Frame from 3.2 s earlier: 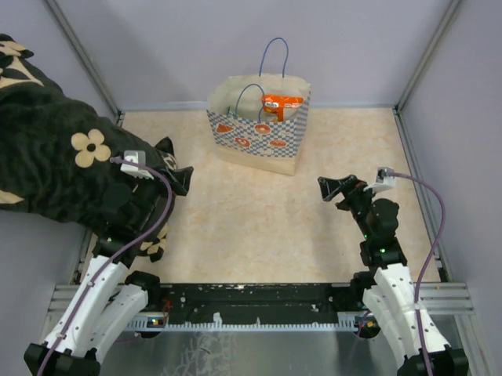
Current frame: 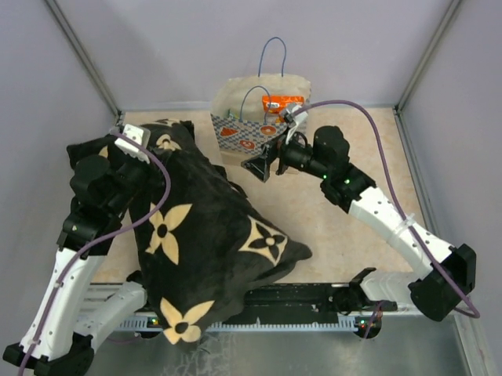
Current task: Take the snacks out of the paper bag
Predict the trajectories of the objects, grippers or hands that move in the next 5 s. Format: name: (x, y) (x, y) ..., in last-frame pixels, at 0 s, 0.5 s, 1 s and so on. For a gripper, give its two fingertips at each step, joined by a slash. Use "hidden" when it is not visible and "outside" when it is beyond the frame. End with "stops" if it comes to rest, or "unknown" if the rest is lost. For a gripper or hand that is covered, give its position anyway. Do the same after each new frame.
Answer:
black floral cushion: (192, 223) (180, 211) (168, 200) (157, 188) (145, 176) (140, 171) (139, 170) (134, 170) (129, 172) stops
robot's left gripper: (170, 148)/(170, 148) (162, 144)/(162, 144) (158, 121)/(158, 121) (144, 102)/(144, 102) (113, 128)/(114, 128) (134, 103)/(161, 99) (183, 143)/(200, 137) (162, 140)/(184, 134) (164, 147)/(186, 144) (182, 179)/(202, 173) (180, 148)/(203, 145)
robot's right gripper: (242, 163)/(260, 146) (236, 206)/(256, 193) (214, 205)/(233, 200) (165, 200)/(183, 195) (176, 210)/(195, 202) (195, 206)/(214, 199) (221, 223)/(239, 213) (223, 228)/(242, 218) (220, 229)/(240, 217) (227, 228)/(249, 215) (273, 182)/(299, 177)

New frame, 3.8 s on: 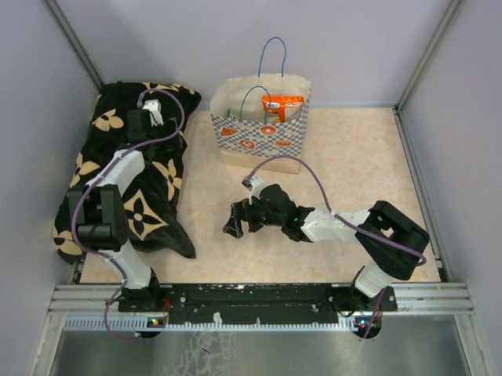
checkered paper bag: (261, 123) (261, 123) (261, 123) (261, 123) (261, 123) (260, 124) (260, 125) (260, 126) (262, 151) (262, 107) (262, 118)
orange Fox's candy packet: (282, 109) (282, 109) (282, 109) (282, 109) (282, 110) (282, 111) (281, 113) (281, 115) (285, 140) (280, 96) (279, 135)
orange Fox's fruits packet: hidden hidden hidden hidden hidden hidden hidden hidden (268, 161) (267, 121) hidden
green and yellow snack packet: (238, 124) (238, 124) (238, 124) (238, 124) (238, 124) (238, 124) (238, 125) (238, 127) (238, 158) (238, 119) hidden
robot's left gripper: (156, 144)/(180, 141) (183, 163)/(202, 160) (180, 178)/(201, 173) (170, 94)/(196, 91) (201, 91)/(224, 93) (201, 81)/(225, 86) (208, 88)/(231, 95) (219, 101)/(219, 101) (213, 132)/(213, 132) (219, 92)/(219, 92) (202, 168)/(225, 178)
robot's right gripper: (223, 229)/(242, 218) (215, 231)/(236, 218) (258, 207)/(281, 199) (291, 129)/(323, 133) (301, 88)/(328, 91) (298, 115)/(317, 115) (305, 112)/(320, 112) (314, 116)/(314, 116) (315, 134)/(316, 134) (304, 91)/(305, 91) (292, 176)/(319, 173)

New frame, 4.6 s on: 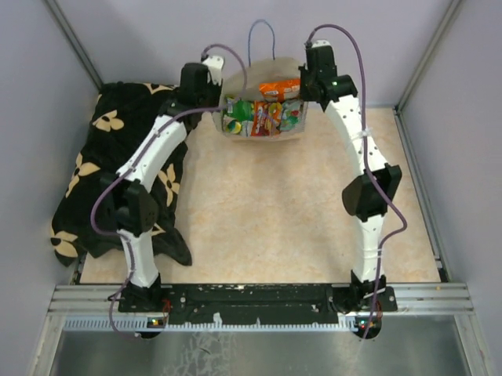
checkered paper bag: (261, 101) (262, 122) (264, 141) (264, 142) (264, 144) (262, 145) (260, 145) stops
orange Fox's candy packet: (281, 91) (279, 145) (278, 193) (279, 194) (277, 193) (278, 187) (292, 179) (309, 166) (344, 126) (354, 127) (363, 128)
orange Fox's fruits packet: (267, 118) hidden hidden hidden hidden (266, 160) (263, 157) (260, 155) (257, 158) stops
green and yellow snack packet: (238, 117) hidden hidden hidden hidden hidden hidden (238, 151) stops
robot's left gripper: (217, 98)/(217, 98) (204, 171)/(228, 182) (246, 172)/(260, 198) (283, 180)/(283, 180) (274, 158)/(274, 158) (268, 124)/(268, 124) (263, 127)/(263, 127) (242, 134)/(242, 134) (241, 134)/(241, 134) (245, 138)/(245, 138) (246, 140)/(246, 140)
robot's right gripper: (304, 94)/(304, 94) (293, 178)/(320, 175) (299, 192)/(325, 191) (295, 217)/(313, 222) (288, 205)/(299, 213) (274, 189)/(276, 192) (269, 210)/(271, 210) (311, 164)/(313, 164) (356, 125)/(357, 127) (366, 126)/(367, 128) (370, 123)/(375, 146)

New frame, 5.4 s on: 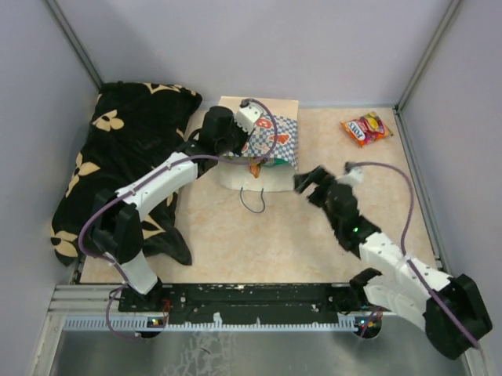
orange Fox's fruits packet: (256, 160) (255, 159) (254, 158) (253, 157) (253, 168) (263, 167) (295, 132) (324, 102) (318, 137) stops
robot's left gripper: (247, 136)/(247, 136) (253, 124)/(253, 124) (251, 125)/(251, 125) (249, 124)/(249, 124) (247, 126)/(247, 126) (243, 126)/(243, 126) (238, 128)/(238, 128) (238, 132)/(238, 132) (238, 136)/(238, 136) (242, 138)/(242, 138) (243, 141)/(243, 141)
robot's right gripper: (298, 174)/(318, 186) (253, 189)/(278, 187) (236, 171)/(261, 170) (246, 159)/(261, 160) (251, 181)/(251, 181) (277, 191)/(277, 191) (305, 175)/(306, 175) (331, 111)/(331, 111) (326, 141)/(326, 142) (336, 136)/(345, 155) (323, 118)/(341, 123)

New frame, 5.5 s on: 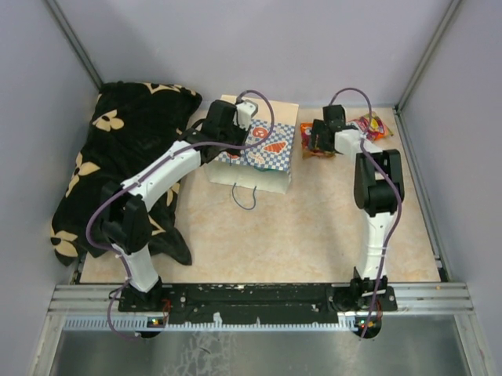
checkered paper bag: (253, 144) (253, 143) (254, 141) (259, 141) (264, 142) (263, 142) (262, 141) stops
orange Fox's fruits packet: (317, 140) (315, 133) (314, 126) stops
teal Fox's candy packet: (267, 158) (269, 154) (270, 150) (275, 151) (278, 153) (277, 154) hidden hidden (272, 168) (270, 170) (315, 158)
teal and white snack packet: hidden hidden (271, 159) (276, 158) (278, 157) hidden hidden hidden (282, 180) stops
green and yellow snack packet: hidden hidden (241, 148) (244, 150) (247, 152) (246, 153) (246, 152) (247, 155) (249, 161) stops
robot's left gripper: (244, 146)/(244, 146) (250, 137)/(250, 137) (272, 112)/(272, 112) (285, 120)/(285, 120) (288, 124)/(288, 124) (285, 133)/(285, 133) (285, 134)/(285, 134) (282, 131)/(282, 131) (274, 123)/(274, 123) (270, 119)/(270, 119) (266, 129)/(266, 129)
robot's right gripper: (313, 148)/(332, 151) (309, 133)/(333, 139) (310, 174)/(328, 183) (257, 193)/(272, 201) (255, 164)/(262, 174) (270, 153)/(273, 162) (267, 140)/(269, 146) (269, 154)/(269, 155) (266, 164)/(266, 164) (257, 167)/(258, 167) (308, 158)/(308, 158)

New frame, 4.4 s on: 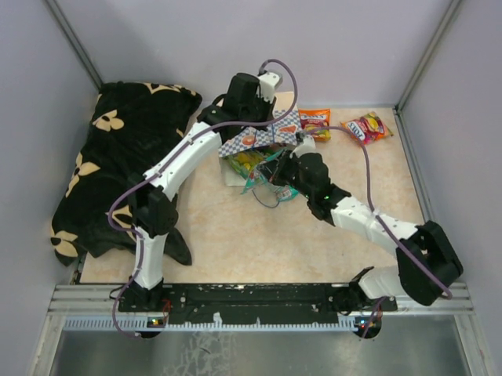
teal Fox's candy packet: (264, 172) (309, 158) (358, 155) (347, 178) (365, 182) (373, 193) (373, 194) (375, 190) (379, 182) (371, 162) (365, 156)
robot's left gripper: (271, 119)/(271, 119) (266, 126)/(266, 126) (263, 132)/(263, 132) (262, 136)/(262, 136) (259, 144)/(259, 144) (256, 147)/(256, 147) (253, 155)/(253, 155) (251, 155)/(251, 155) (249, 154)/(249, 154) stops
robot's right gripper: (258, 166)/(259, 166) (298, 162)/(298, 162) (358, 147)/(358, 148) (359, 163)/(359, 164) (372, 162)/(371, 163) (394, 131)/(399, 160) (372, 182)/(398, 195) (367, 187)/(388, 204) (379, 173)/(389, 195) (372, 153)/(378, 175) (364, 146)/(366, 168)

